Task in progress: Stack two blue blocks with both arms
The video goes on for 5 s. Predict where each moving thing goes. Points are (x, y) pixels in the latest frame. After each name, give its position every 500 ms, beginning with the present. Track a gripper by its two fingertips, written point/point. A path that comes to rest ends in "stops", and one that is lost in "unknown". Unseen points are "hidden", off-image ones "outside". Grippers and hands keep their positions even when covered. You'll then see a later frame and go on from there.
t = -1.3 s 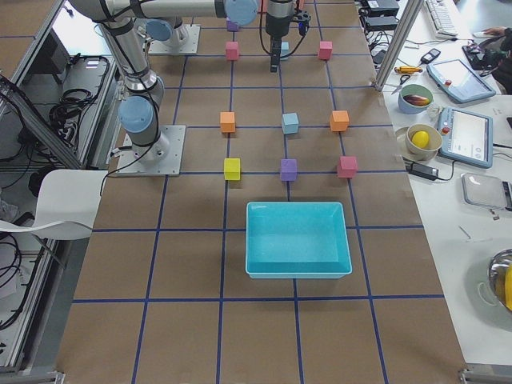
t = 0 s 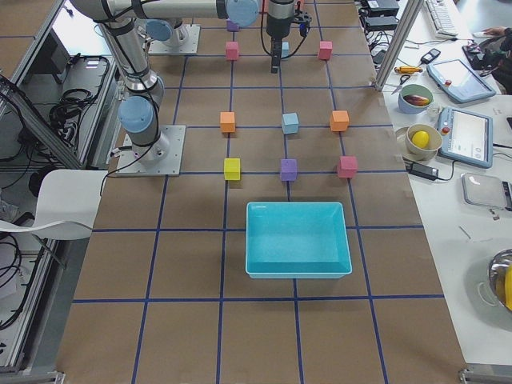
light blue block: (290, 123) (290, 123) (290, 123) (290, 123) (290, 123) (290, 124) (298, 113) (312, 94) (315, 89) (318, 84) (319, 82)
robot's left gripper: outside outside outside outside outside outside (276, 9)/(277, 20) (280, 27)/(280, 38) (281, 37)/(282, 48) (281, 43)/(282, 53) (282, 47)/(283, 53)
robot's right gripper: (275, 57)/(275, 72) (276, 68)/(276, 83) (297, 88)/(300, 103) (298, 103)/(301, 118) (291, 111)/(295, 126) (291, 116)/(295, 130) (300, 110)/(301, 119) (315, 87)/(316, 96) (322, 78)/(323, 86) stops

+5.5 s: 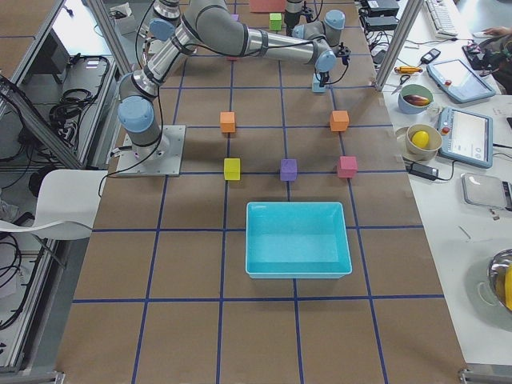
light blue block: hidden hidden hidden (313, 49) (318, 64) (320, 69) stops
robot's left gripper: (288, 42)/(289, 48) (297, 34)/(298, 39) (306, 35)/(307, 40) (314, 46)/(315, 52) (319, 62)/(320, 69) (321, 67)/(322, 74) (320, 68)/(321, 75) (320, 66)/(321, 76) (316, 43)/(317, 55) outside/(295, 10) outside/(272, 10)
robot's right gripper: (321, 78)/(322, 86) (322, 73)/(323, 86) (325, 70)/(326, 84) (323, 68)/(323, 83) (298, 65)/(297, 81) (273, 67)/(272, 83) (272, 63)/(270, 79) stops

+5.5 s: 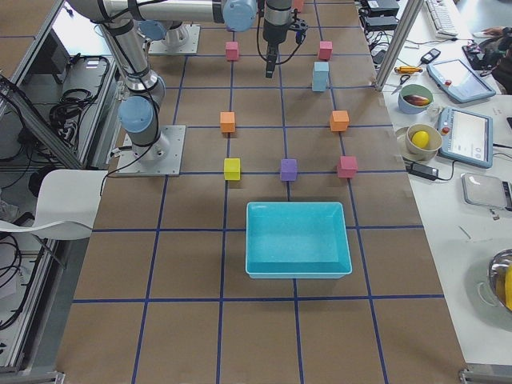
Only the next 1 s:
robot's left gripper: (262, 6)/(262, 17) outside outside

